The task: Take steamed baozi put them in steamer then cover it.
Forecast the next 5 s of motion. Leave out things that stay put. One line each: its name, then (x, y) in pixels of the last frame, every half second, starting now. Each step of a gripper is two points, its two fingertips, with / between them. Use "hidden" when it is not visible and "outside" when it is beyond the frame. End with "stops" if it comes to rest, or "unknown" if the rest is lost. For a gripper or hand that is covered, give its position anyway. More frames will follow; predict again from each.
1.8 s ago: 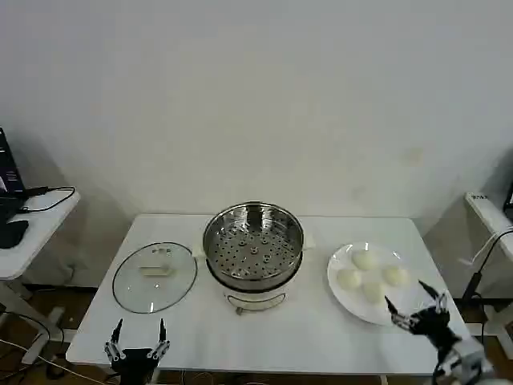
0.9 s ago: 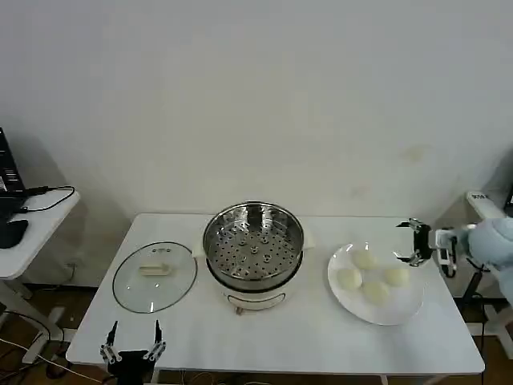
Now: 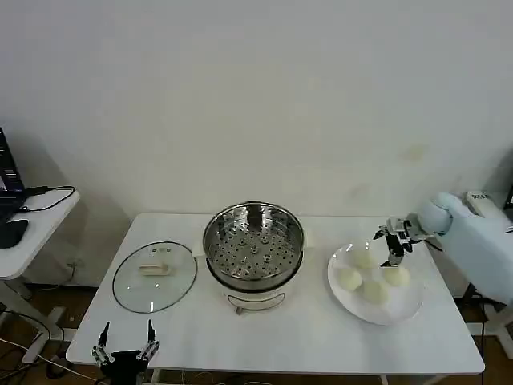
white baozi: (365, 259) (365, 259) (365, 259) (365, 260) (350, 239) (332, 213) (314, 188) (269, 205) (255, 215) (253, 221) (252, 223)
robot's left gripper: (114, 319)/(150, 316) (111, 322)/(148, 319) (111, 321)/(148, 318) (110, 321)/(148, 318) (113, 318)/(150, 315) (107, 315)/(145, 312) (99, 315)/(137, 312) (93, 316)/(132, 312) stops
robot's right gripper: (376, 266)/(370, 244) (369, 270)/(363, 248) (369, 272)/(363, 252) (368, 270)/(363, 254) (369, 255)/(364, 239) (359, 215)/(352, 198) (308, 200)/(298, 183) (271, 217)/(256, 204) (261, 221)/(245, 213) (263, 226)/(247, 221) (259, 227)/(243, 222)

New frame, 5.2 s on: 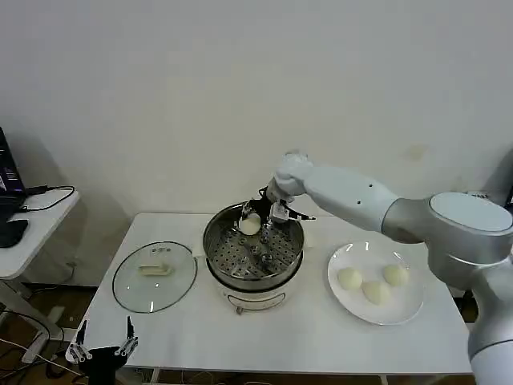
white baozi: (349, 278) (349, 278) (349, 278) (349, 278) (349, 278) (349, 278) (349, 278) (349, 278) (348, 278) (347, 277) (356, 257)
robot's left gripper: (91, 316)/(129, 312) (94, 316)/(132, 313) (105, 308)/(142, 306) (123, 305)/(159, 306) (124, 310)/(160, 312) (124, 312)/(159, 313) (122, 313)/(158, 314) (121, 313)/(157, 314) (121, 313)/(156, 313) (120, 313)/(156, 314) (124, 311)/(160, 312)
robot's right gripper: (259, 228)/(243, 223) (262, 226)/(239, 220) (285, 203)/(262, 191) (352, 240)/(336, 216) (372, 283)/(359, 257) (378, 294)/(366, 270) (361, 292)/(352, 268) (350, 289)/(343, 266) (348, 288)/(343, 270) (350, 285)/(346, 271) (362, 270)/(357, 254)

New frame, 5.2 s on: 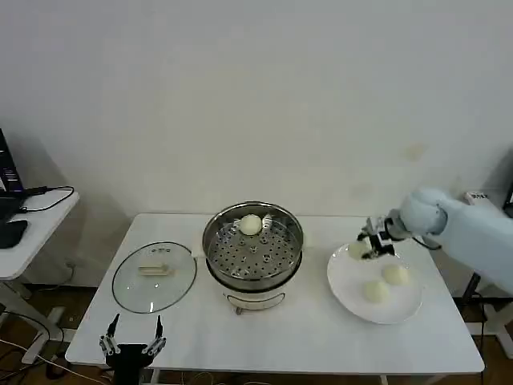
white baozi: (359, 249) (317, 211) (258, 216) (232, 236) (229, 244) stops
robot's left gripper: (125, 309)/(160, 311) (118, 301)/(153, 303) (107, 297)/(144, 297) (103, 296)/(141, 296) (103, 294)/(141, 294) (106, 292)/(143, 292) (115, 291)/(152, 292) (124, 298)/(160, 301) (124, 304)/(160, 307) (121, 307)/(157, 309) (120, 307)/(156, 309)
robot's right gripper: (357, 253)/(353, 237) (309, 215)/(306, 198) (247, 227)/(244, 210) (227, 248)/(226, 232) (224, 256)/(223, 237) (229, 252)/(228, 227) (290, 236)/(284, 210) (365, 265)/(358, 238) (398, 292)/(389, 264) (390, 303)/(381, 276) (381, 304)/(374, 279)

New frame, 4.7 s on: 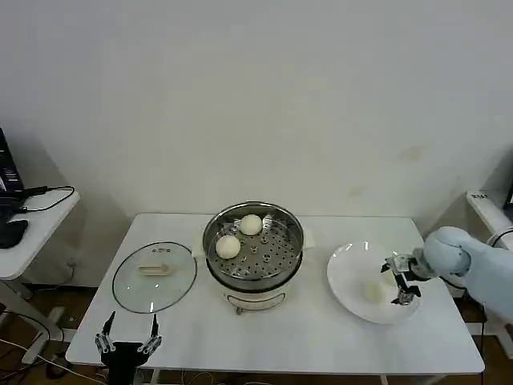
white baozi: (375, 291) (375, 291) (377, 281) (380, 272) (375, 253) (331, 210) (267, 226) (254, 257) (255, 264) stops
robot's left gripper: (120, 308)/(156, 310) (119, 307)/(155, 309) (119, 306)/(155, 308) (118, 306)/(155, 308) (116, 301)/(153, 303) (111, 300)/(148, 301) (105, 300)/(142, 300) (105, 301)/(143, 301) (105, 300)/(143, 299) stops
robot's right gripper: (386, 302)/(378, 277) (377, 304)/(371, 280) (375, 304)/(370, 285) (378, 298)/(374, 281) (378, 259)/(373, 241) (321, 214)/(314, 195) (264, 244)/(250, 229) (261, 271)/(245, 259) (263, 277)/(246, 267) (266, 278)/(242, 265) (266, 263)/(243, 248)

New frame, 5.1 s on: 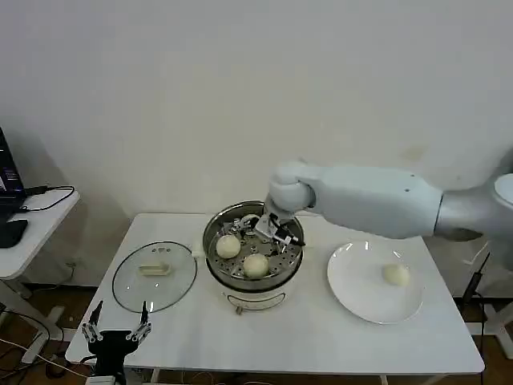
white baozi: (396, 275) (396, 275) (396, 275) (396, 275) (396, 275) (396, 275) (395, 274) (397, 267) (358, 245) (309, 219) (281, 219)
robot's left gripper: (108, 296)/(145, 297) (114, 289)/(151, 291) (121, 287)/(157, 290) (117, 292)/(153, 295) (117, 294)/(152, 297) (117, 294)/(153, 297) (117, 294)/(153, 297) (117, 294)/(153, 296) (121, 288)/(156, 291) (117, 287)/(152, 290) (115, 286)/(151, 289)
robot's right gripper: (266, 257)/(243, 241) (308, 225)/(290, 203) (385, 255)/(372, 230) (406, 277)/(397, 252) (403, 284)/(396, 260) (398, 287)/(392, 264) (397, 286)/(393, 269) (399, 280)/(394, 264) (372, 236)/(368, 219) (305, 216)/(303, 196) (278, 232)/(278, 213)

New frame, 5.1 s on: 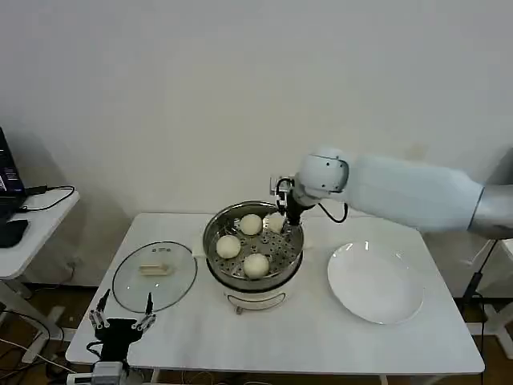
white baozi: (278, 223) (278, 234) (276, 238) stops
robot's left gripper: (115, 285)/(151, 288) (114, 285)/(150, 288) (113, 285)/(149, 288) (113, 285)/(149, 288) (113, 285)/(149, 287) (119, 287)/(154, 289) (118, 288)/(153, 292) (121, 281)/(151, 292) (144, 272)/(159, 288) (152, 261)/(158, 278) (151, 253)/(154, 270)
robot's right gripper: (278, 234)/(278, 216) (276, 245)/(276, 227) (274, 248)/(274, 231) (271, 252)/(271, 228) (273, 238)/(273, 213) (280, 208)/(286, 181) (286, 183)/(306, 157) (371, 217)/(403, 207) (434, 280)/(471, 277) (442, 292)/(480, 292) (443, 297)/(481, 297)

